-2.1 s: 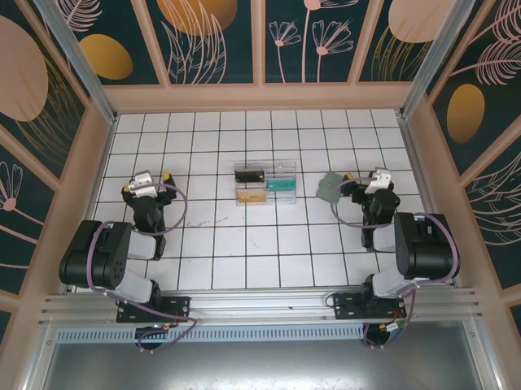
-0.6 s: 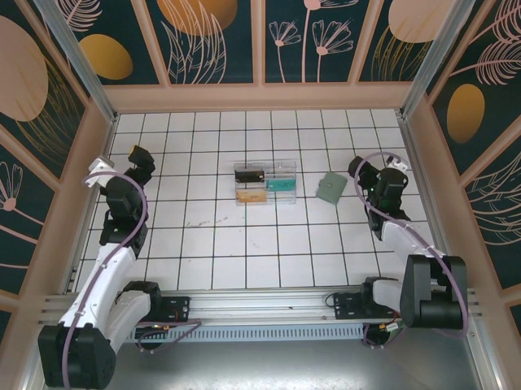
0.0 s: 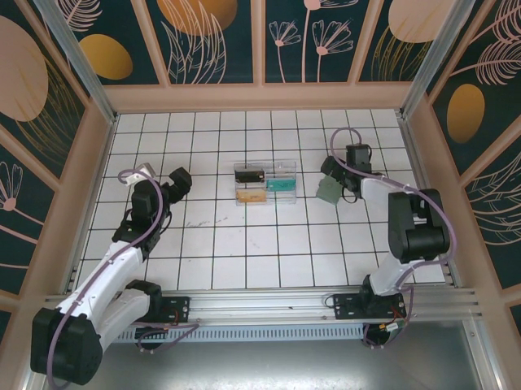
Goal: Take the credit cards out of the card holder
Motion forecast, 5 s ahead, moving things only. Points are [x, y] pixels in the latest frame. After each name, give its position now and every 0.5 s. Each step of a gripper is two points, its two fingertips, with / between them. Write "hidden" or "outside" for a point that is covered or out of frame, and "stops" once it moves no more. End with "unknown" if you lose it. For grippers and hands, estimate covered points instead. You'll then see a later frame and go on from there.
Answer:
green card holder: [331, 188] [330, 187] [309, 207] [288, 226] [268, 239] stops
robot's left gripper: [160, 186]/[182, 171] [159, 188]/[181, 173] [159, 191]/[181, 176] [160, 192]/[182, 177] [179, 195]/[200, 185] [216, 210]/[234, 205] [250, 238]/[262, 238] [260, 236]/[270, 237] [259, 239]/[270, 240] [263, 238]/[264, 238] [262, 239]/[262, 239]
robot's right gripper: [328, 166]/[349, 177] [325, 176]/[343, 183] [313, 200]/[329, 205] [290, 227]/[307, 230] [260, 224]/[280, 228] [280, 228]/[292, 230] [281, 241]/[286, 242] [282, 242]/[286, 242] [282, 244]/[286, 244] [281, 244]/[286, 245] [274, 236]/[282, 237]

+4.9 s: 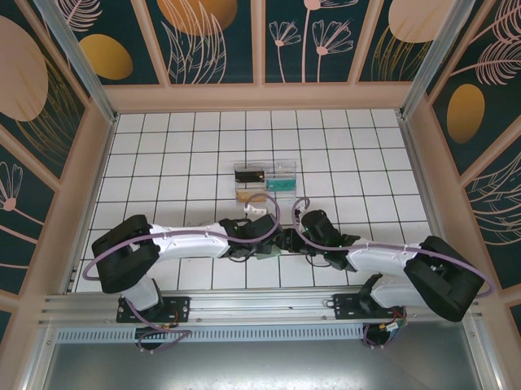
green card holder: [265, 241] [266, 240] [265, 239] [265, 239] [266, 239] [266, 238] [263, 236] [259, 234] stops
robot's left gripper: [261, 239]/[262, 239] [262, 237]/[262, 237] [248, 235]/[250, 235] [261, 232]/[270, 233] [260, 230]/[271, 232] [260, 234]/[270, 235] [262, 233]/[263, 234] [257, 231]/[257, 231] [244, 230]/[246, 231] [248, 231]/[260, 233] [248, 230]/[260, 231]
robot's right gripper: [276, 238]/[283, 238] [272, 239]/[278, 239] [272, 238]/[278, 239] [274, 238]/[277, 239] [274, 237]/[279, 238] [280, 243]/[286, 245] [273, 242]/[279, 243] [268, 240]/[273, 241] stops

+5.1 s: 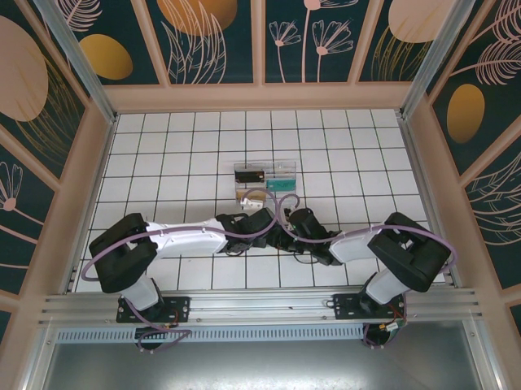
green card holder: [257, 232] [262, 235] [268, 237] [269, 239] [269, 241] [268, 242] [267, 242] [265, 243] [261, 245] [259, 245] [254, 245]
robot's left gripper: [249, 230]/[260, 231] [249, 230]/[261, 231] [262, 230]/[273, 231] [260, 233]/[271, 236] [259, 236]/[270, 239] [258, 237]/[269, 240] [258, 239]/[268, 242] [263, 239]/[264, 239] [258, 239]/[258, 239] [260, 238]/[260, 238] [251, 229]/[252, 229]
robot's right gripper: [267, 238]/[271, 239] [277, 245]/[283, 246] [284, 238]/[293, 240] [289, 242]/[298, 244] [290, 243]/[299, 245] [290, 243]/[299, 245] [290, 244]/[299, 246] [290, 246]/[299, 248] [272, 241]/[281, 243] [266, 242]/[270, 243] [263, 242]/[266, 243]

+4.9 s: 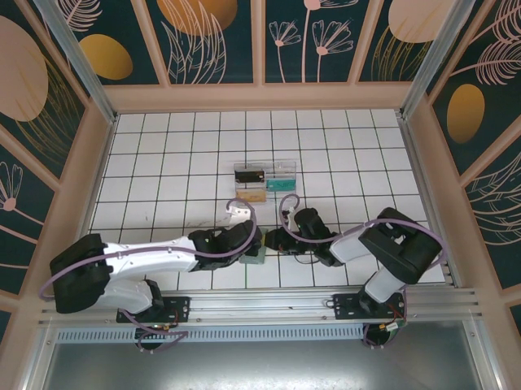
green card holder: [254, 245] [254, 245] [254, 245] [253, 245] [252, 245] [252, 245] [252, 245] [244, 245] [240, 245] [241, 245] [249, 245]
robot's left gripper: [253, 234]/[253, 234] [243, 231]/[251, 231] [249, 239]/[260, 240] [247, 238]/[259, 240] [245, 240]/[256, 241] [243, 241]/[254, 243] [243, 240]/[251, 242] [242, 238]/[242, 238] [227, 237]/[229, 237] [222, 247]/[226, 247] [248, 246]/[250, 245]
robot's right gripper: [262, 241]/[265, 242] [263, 242]/[266, 243] [262, 242]/[266, 243] [261, 241]/[266, 243] [263, 231]/[271, 233] [261, 230]/[267, 232] [262, 231]/[266, 232] [259, 233]/[260, 233] [256, 233]/[258, 233] [259, 227]/[266, 229] [262, 232]/[270, 233]

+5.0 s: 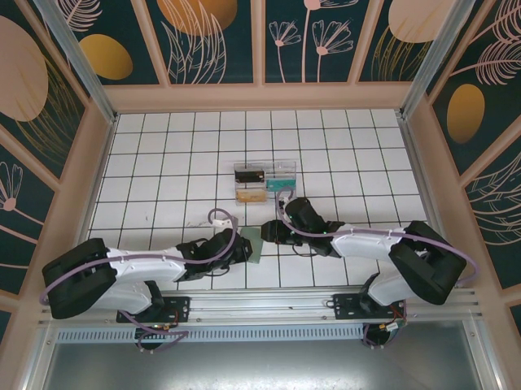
green card holder: [249, 245] [250, 245] [249, 245] [249, 242] [251, 238] [252, 234] [253, 233] [245, 234] [231, 238] [247, 237] [248, 237]
robot's left gripper: [247, 246]/[250, 245] [242, 231]/[250, 230] [235, 231]/[244, 231] [234, 229]/[243, 228] [239, 234]/[249, 234] [245, 230]/[254, 230] [244, 229]/[250, 229] [233, 231]/[234, 231] [221, 229]/[221, 229] [244, 231]/[245, 231] [245, 231]/[246, 231]
robot's right gripper: [262, 232]/[270, 233] [264, 247]/[264, 247] [249, 259]/[249, 259] [251, 255]/[251, 255] [258, 241]/[258, 241] [263, 237]/[263, 237] [261, 238]/[261, 238] [259, 237]/[259, 237] [263, 239]/[263, 239] [264, 231]/[264, 231] [253, 238]/[253, 238]

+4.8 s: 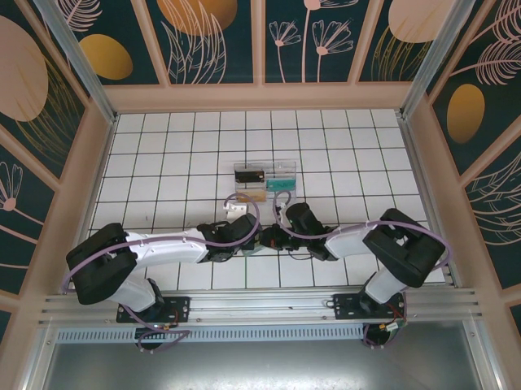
green card holder: [249, 237] [247, 237] [241, 238] [239, 238] [240, 237] [239, 239] [238, 241] [238, 243] [243, 237] [249, 238] [254, 241]
robot's left gripper: [245, 231]/[245, 231] [243, 231]/[243, 231] [222, 235]/[223, 235] [217, 235]/[218, 235] [229, 223]/[229, 223] [235, 220]/[236, 220] [235, 221]/[235, 221] [234, 223]/[234, 223] [227, 222]/[228, 222] [218, 232]/[219, 232] [204, 227]/[229, 224]
robot's right gripper: [258, 239]/[258, 239] [249, 239]/[249, 239] [247, 238]/[247, 238] [248, 237]/[249, 237] [244, 227]/[257, 226] [246, 229]/[259, 228] [250, 235]/[256, 235] [247, 237]/[249, 237] [258, 231]/[258, 231] [265, 229]/[265, 229] [279, 237]/[279, 237]

